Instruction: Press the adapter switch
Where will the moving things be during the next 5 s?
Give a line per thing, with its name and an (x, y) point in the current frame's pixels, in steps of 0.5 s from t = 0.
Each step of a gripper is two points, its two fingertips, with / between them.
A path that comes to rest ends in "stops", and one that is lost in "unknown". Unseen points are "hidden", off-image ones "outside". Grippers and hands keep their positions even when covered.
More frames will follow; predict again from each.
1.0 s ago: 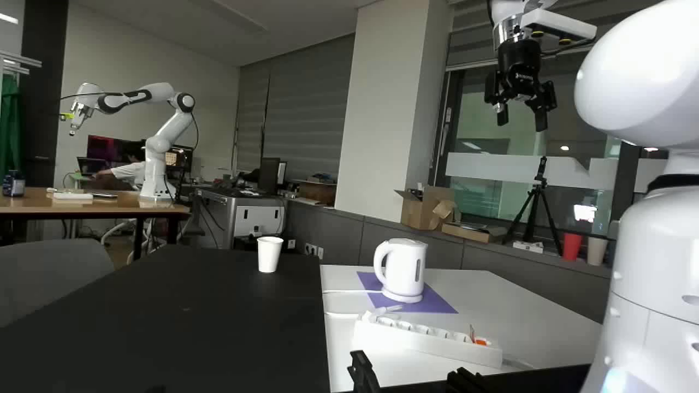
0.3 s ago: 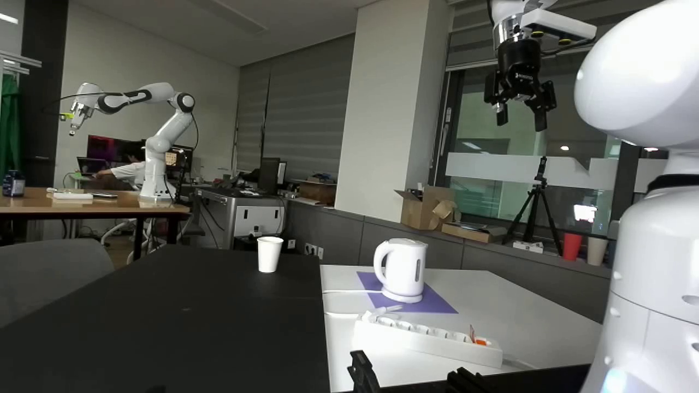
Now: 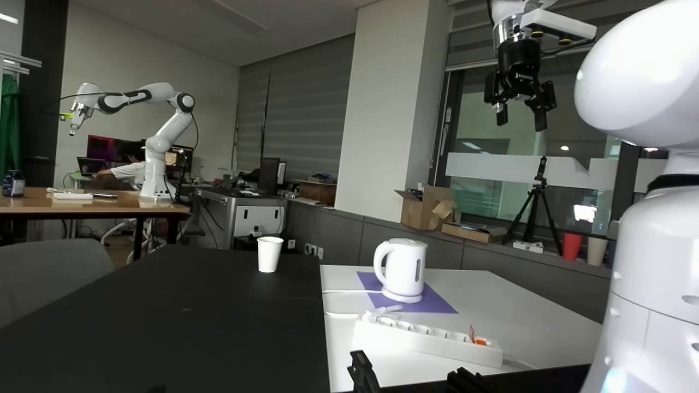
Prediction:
gripper: (539, 130)/(504, 125) (532, 154)/(503, 150) (513, 194)/(502, 192) (499, 226)/(498, 226) (500, 271)/(500, 271) (507, 297)/(506, 297) (506, 297)/(506, 297) (500, 309)/(500, 309) (491, 322)/(491, 322) (481, 330)/(481, 330) (481, 341)/(481, 341)

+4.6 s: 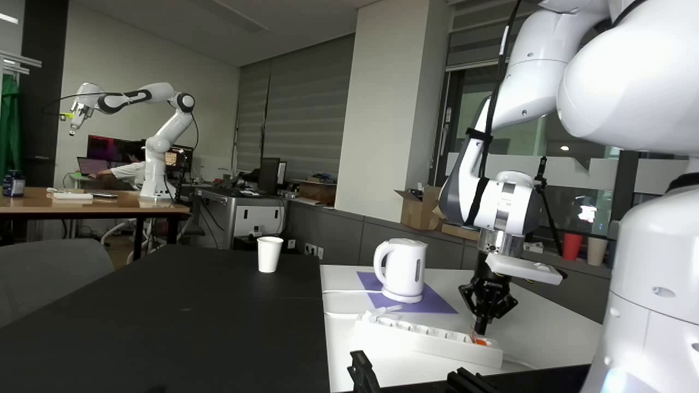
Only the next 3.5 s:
gripper: (480, 332)/(480, 332) (481, 341)/(481, 341) (482, 341)/(482, 341) (484, 341)/(484, 341) (489, 340)/(488, 340) (499, 315)/(497, 314) (526, 305)/(506, 297) (547, 292)/(510, 283)

